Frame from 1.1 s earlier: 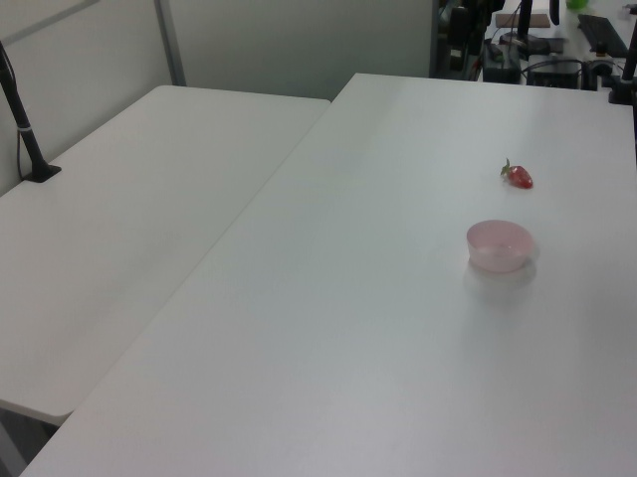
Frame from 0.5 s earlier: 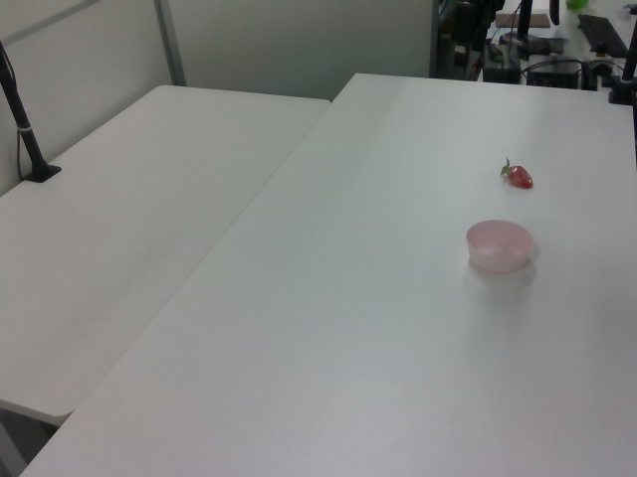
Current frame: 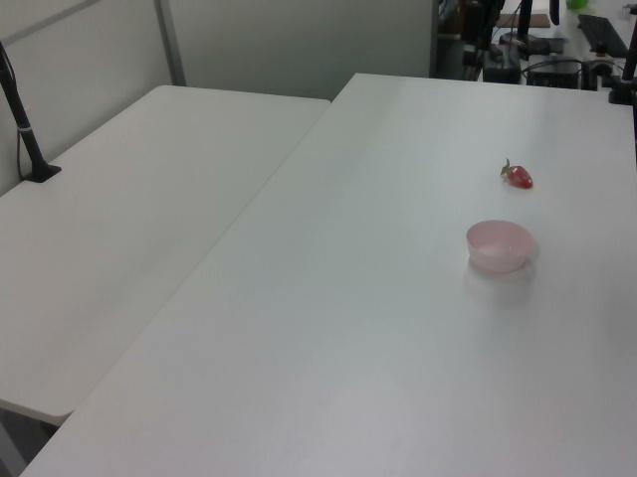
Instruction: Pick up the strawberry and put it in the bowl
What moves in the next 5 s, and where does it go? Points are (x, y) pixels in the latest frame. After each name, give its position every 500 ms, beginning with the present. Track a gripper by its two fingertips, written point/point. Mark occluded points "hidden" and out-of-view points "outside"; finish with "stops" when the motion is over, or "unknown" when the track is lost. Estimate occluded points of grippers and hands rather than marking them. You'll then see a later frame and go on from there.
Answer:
red strawberry: (518, 176) (518, 176) (518, 176) (518, 176) (518, 176) (506, 169) (502, 194) (499, 241) (499, 246) stops
gripper: (483, 51)/(470, 66) (519, 68)/(515, 88) (531, 117)/(521, 137) (535, 151)/(519, 170) (527, 176)/(514, 190) (507, 162)/(502, 172) (509, 198)/(509, 210) (503, 217)/(501, 238) (501, 132)/(487, 161) (522, 54)/(502, 72) (493, 47)/(475, 64)

